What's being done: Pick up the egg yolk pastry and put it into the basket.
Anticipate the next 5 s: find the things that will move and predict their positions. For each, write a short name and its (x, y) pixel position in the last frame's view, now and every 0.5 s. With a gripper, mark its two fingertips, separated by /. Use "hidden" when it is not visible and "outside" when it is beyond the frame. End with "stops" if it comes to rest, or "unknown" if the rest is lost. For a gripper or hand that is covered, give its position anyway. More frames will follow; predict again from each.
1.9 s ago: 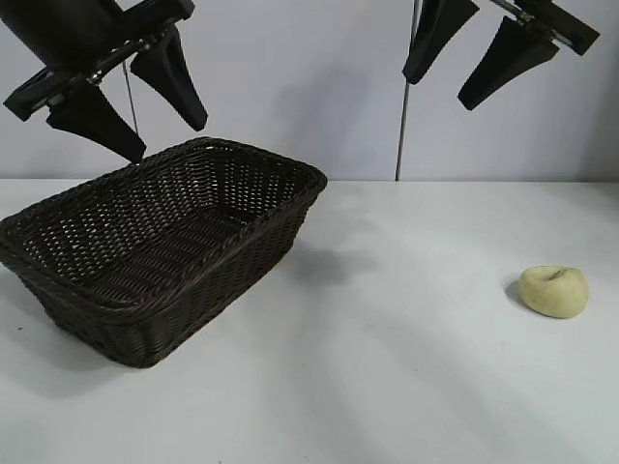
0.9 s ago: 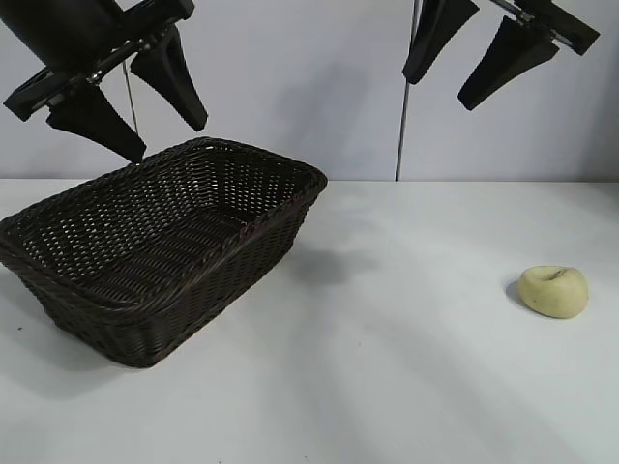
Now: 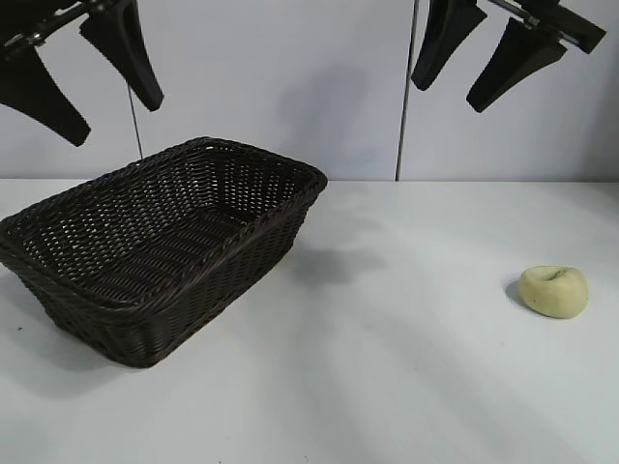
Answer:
dark wicker basket: (161, 247) (161, 247) (161, 247) (161, 247) (161, 247) (161, 247) (161, 247) (166, 246) (184, 244) (234, 208) (266, 231)
robot's left gripper: (107, 150)/(158, 128) (8, 215)/(69, 204) outside/(55, 200) outside/(50, 193) outside/(41, 264) outside/(54, 267) (37, 335)/(90, 299) (57, 334)/(80, 318) (59, 309)/(70, 302) (92, 250)/(103, 244) (126, 246)/(136, 243)

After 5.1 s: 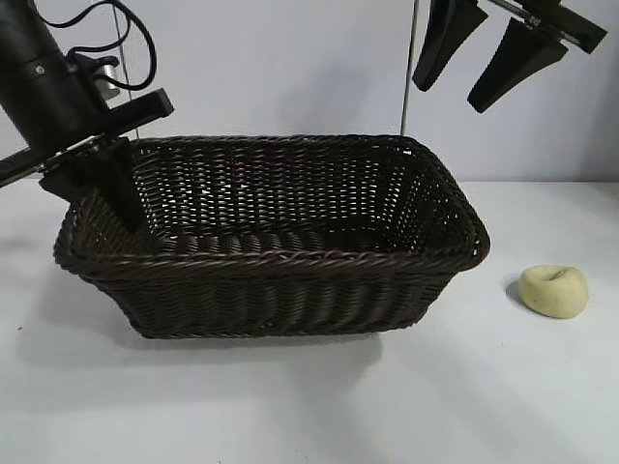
dark wicker basket: (271, 236) (309, 268) (313, 277) stops
pale yellow egg yolk pastry: (553, 291) (553, 291) (553, 291) (553, 291) (553, 291) (553, 291) (553, 291) (553, 291) (553, 291) (548, 260) (543, 229)
robot's left gripper: (133, 247)/(142, 243) (176, 271)/(184, 268) (185, 290)/(194, 287) (165, 288)/(206, 276) (139, 167)/(182, 154) (157, 96)/(200, 72) (159, 94)/(202, 70) (155, 131)/(198, 109) stops
robot's right gripper: (421, 103)/(460, 119) (421, 103)/(460, 119) (421, 103)/(460, 119) (421, 103)/(460, 119) (424, 105)/(462, 120) (426, 106)/(465, 120) (471, 157)/(513, 163) (528, 200)/(571, 206) (556, 264)/(607, 267) (545, 304)/(596, 307) (566, 307)/(570, 307)

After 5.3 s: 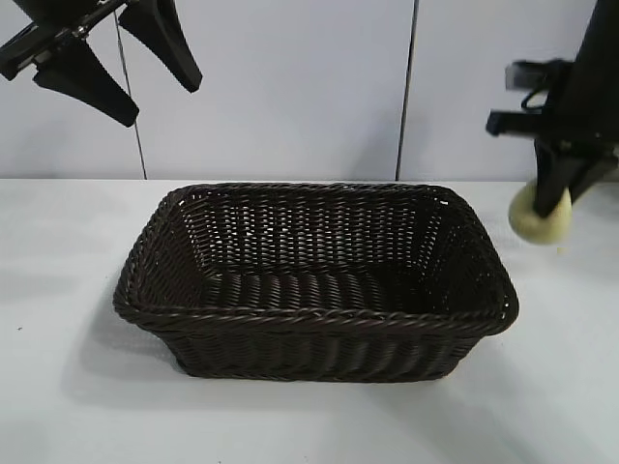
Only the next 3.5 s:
pale yellow egg yolk pastry: (540, 212) (453, 116) (362, 154) (329, 234) (330, 285) stops
robot's right gripper: (542, 226)/(545, 226) (458, 126)/(461, 126) (350, 157)/(353, 158) (320, 232)/(327, 232) (298, 223)/(342, 223) (333, 139)/(375, 149) (424, 133)/(467, 142) (434, 158)/(477, 165)

